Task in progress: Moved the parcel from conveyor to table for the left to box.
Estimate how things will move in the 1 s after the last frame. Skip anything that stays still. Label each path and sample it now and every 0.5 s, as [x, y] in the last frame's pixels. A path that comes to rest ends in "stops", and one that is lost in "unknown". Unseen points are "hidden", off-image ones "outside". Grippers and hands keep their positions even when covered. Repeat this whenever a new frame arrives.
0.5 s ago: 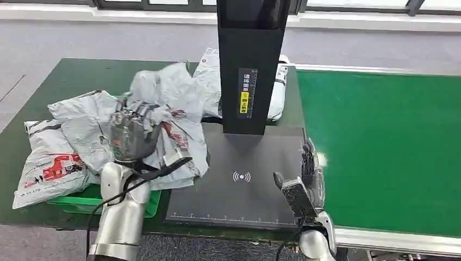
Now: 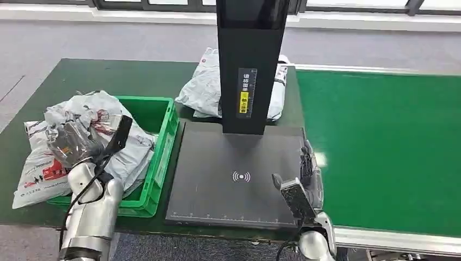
left robot hand: [97, 133] [103, 138] [88, 130]

